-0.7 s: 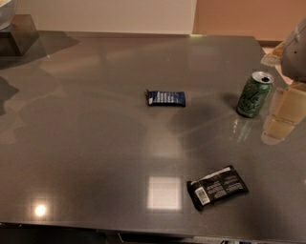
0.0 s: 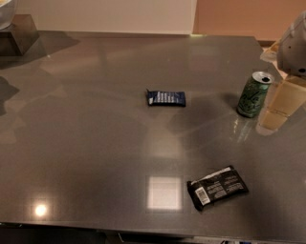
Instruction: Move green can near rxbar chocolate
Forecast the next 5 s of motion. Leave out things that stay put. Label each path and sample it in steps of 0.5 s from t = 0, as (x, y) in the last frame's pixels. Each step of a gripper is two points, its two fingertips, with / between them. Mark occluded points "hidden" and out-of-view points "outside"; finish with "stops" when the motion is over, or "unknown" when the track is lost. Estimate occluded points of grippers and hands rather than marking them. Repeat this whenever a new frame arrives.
green soda can: (255, 94) (255, 94) (255, 94) (255, 94) (255, 94) (255, 94) (255, 94) (250, 95) (246, 95) (240, 100) (232, 114)
robot gripper with beige fingers: (264, 131)/(263, 57) (262, 115)/(268, 51) (260, 99)/(273, 45) (260, 95)/(276, 49) (260, 98)/(277, 58) (259, 100)/(274, 65) (255, 101)/(265, 73) (250, 100)/(259, 75) (246, 100)/(252, 78) (240, 104)/(246, 83) (233, 119)/(238, 94)

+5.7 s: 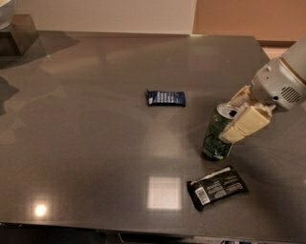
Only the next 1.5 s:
green soda can: (221, 132) (217, 141) (215, 144) (214, 143)
robot gripper with beige fingers: (223, 138)/(227, 110) (219, 149)/(222, 119) (217, 153)/(220, 122) (217, 154)/(219, 122)

